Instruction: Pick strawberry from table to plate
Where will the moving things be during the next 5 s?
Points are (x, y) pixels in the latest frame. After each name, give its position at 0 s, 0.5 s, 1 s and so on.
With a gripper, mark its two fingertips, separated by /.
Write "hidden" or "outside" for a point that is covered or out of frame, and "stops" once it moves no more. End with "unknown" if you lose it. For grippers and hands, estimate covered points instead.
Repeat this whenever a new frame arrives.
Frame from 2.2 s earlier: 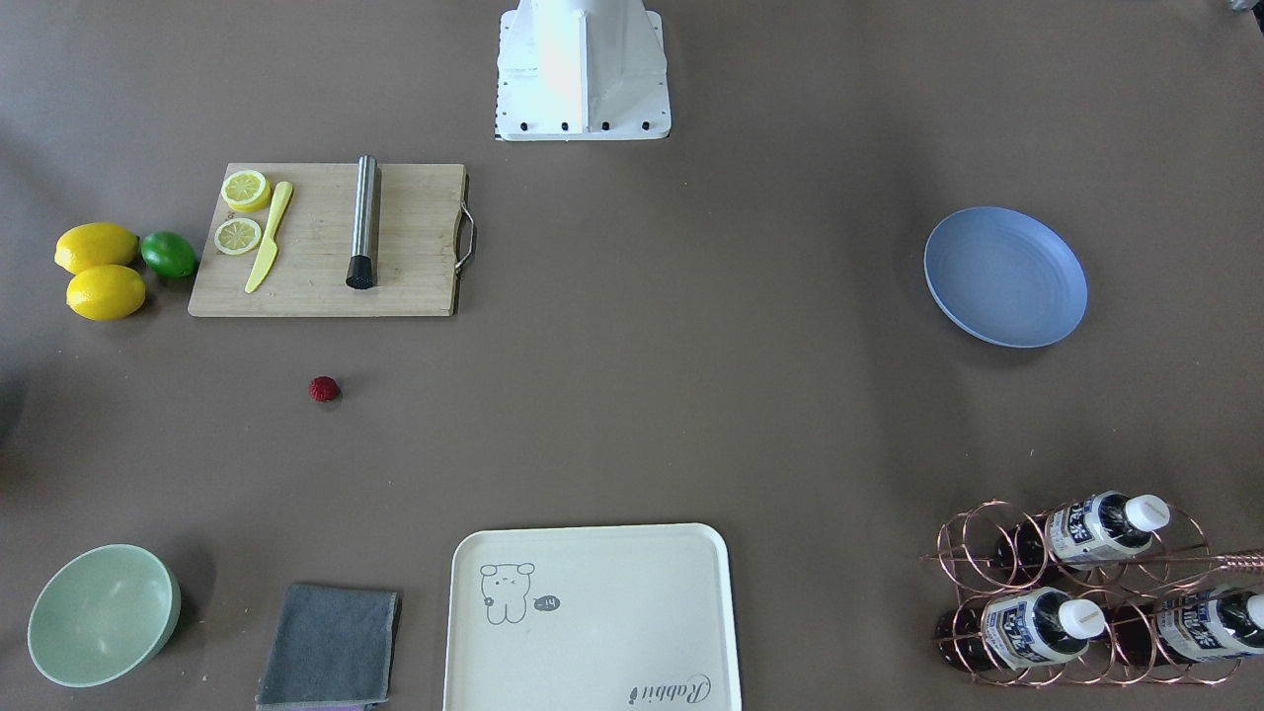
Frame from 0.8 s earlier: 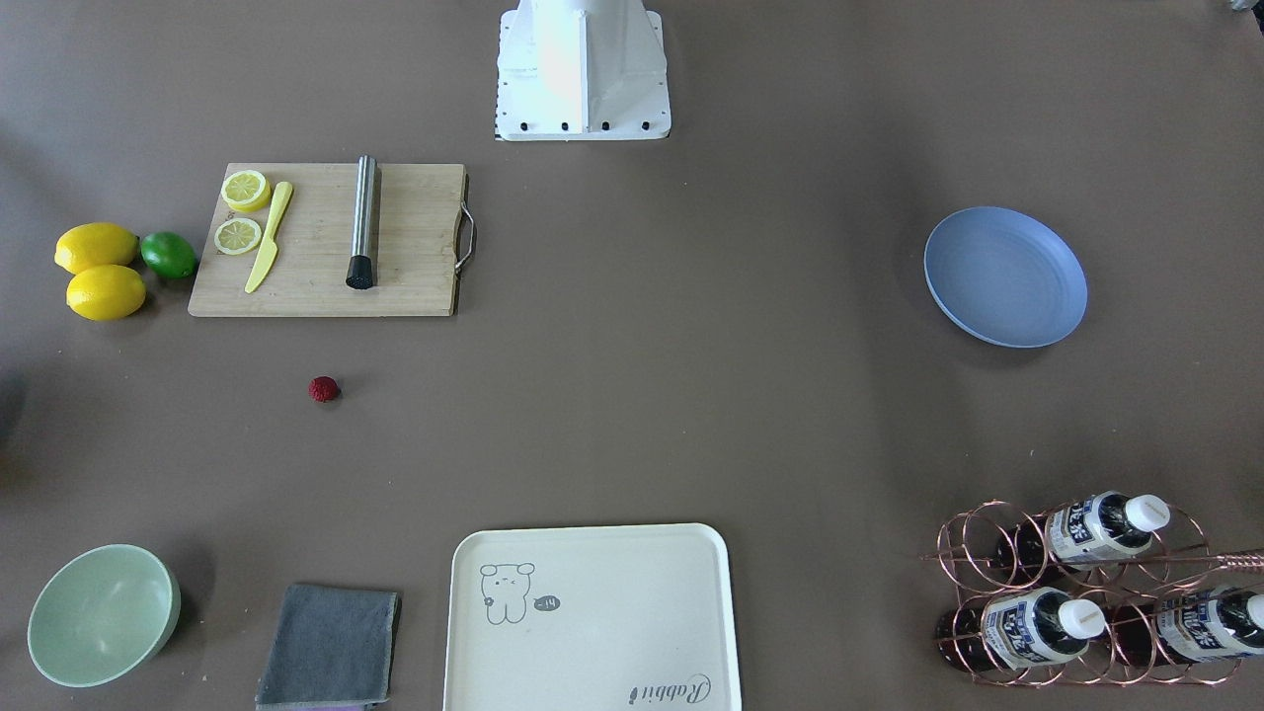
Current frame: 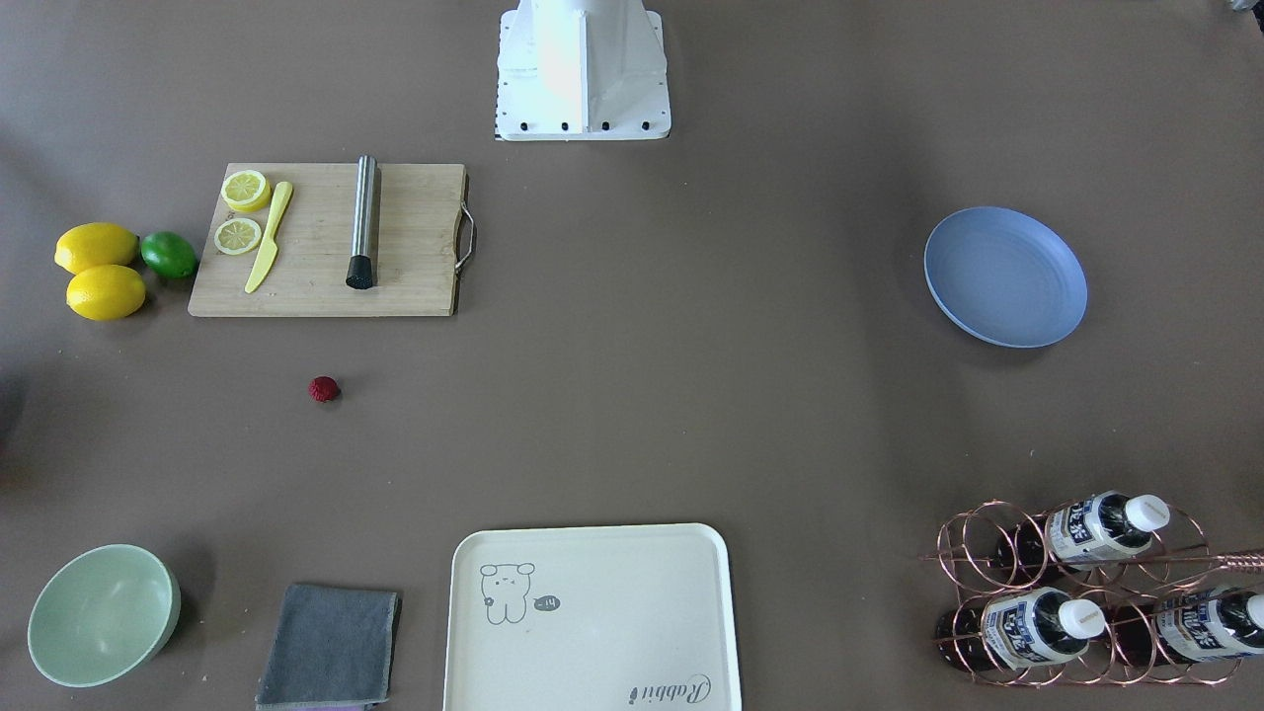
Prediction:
blue plate: (1005, 277) (1005, 277) (1005, 277) (1005, 277) (1005, 277) (1005, 277) (1005, 277) (969, 273) (887, 305) (777, 328) (660, 338)
robot's left gripper: outside outside/(1260, 244) (1254, 287)/(1183, 259) (1170, 284)/(1109, 261) (1123, 291)/(1071, 272) (1109, 290)/(1062, 272) (1084, 288)/(1055, 277) (1046, 286)/(1043, 284) (972, 315)/(970, 313) (828, 362)/(826, 361) (702, 358)/(699, 357)

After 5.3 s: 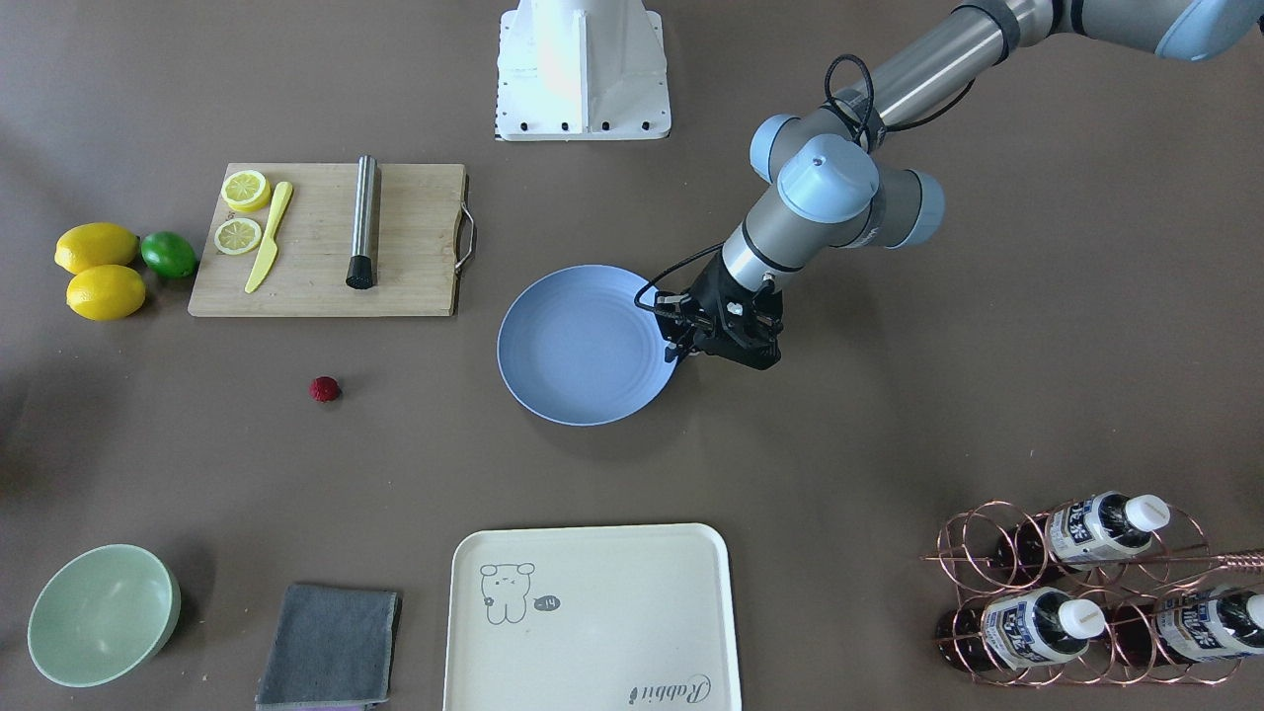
red strawberry: (324, 389) (324, 389) (324, 389) (324, 389) (324, 389) (324, 389) (336, 389) (366, 388) (396, 387) (491, 371) (533, 363)
robot's left gripper: (674, 356)/(671, 355) (685, 361)/(653, 350) (820, 380)/(752, 354) (1057, 392)/(976, 358) outside/(1230, 308) outside outside outside outside outside outside
robot's right gripper: outside (15, 344)/outside (133, 367)/(51, 378) (262, 370)/(185, 375) (339, 366)/(265, 370) (363, 375)/(291, 379) (361, 385)/(300, 387) (350, 389)/(324, 390) (410, 389)/(385, 387) (529, 369)/(504, 366) (583, 351)/(559, 348)

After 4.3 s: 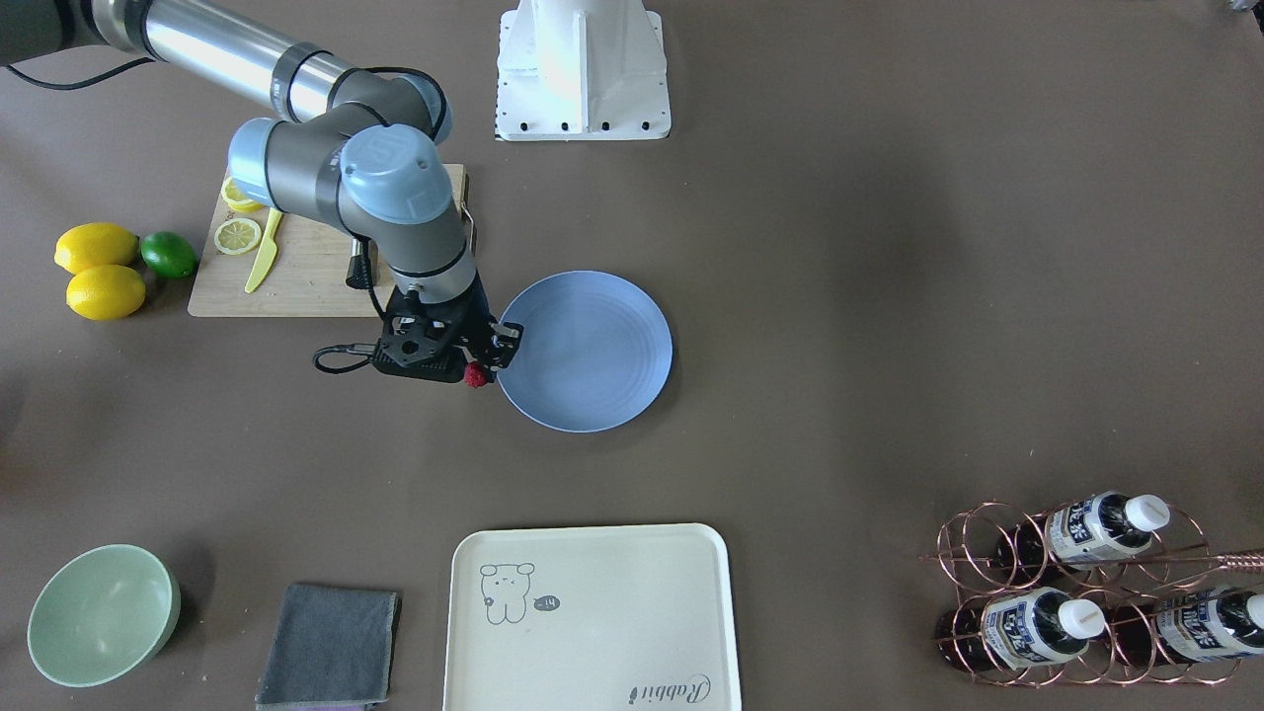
red strawberry: (476, 373) (518, 365) (561, 358) (584, 355) stops
robot's right gripper: (488, 377)/(463, 374) (571, 355)/(547, 351) (597, 352)/(573, 349) (598, 354)/(574, 351) (616, 356)/(555, 347) (577, 382)/(505, 367) (366, 414)/(280, 408) (67, 405)/outside outside outside outside

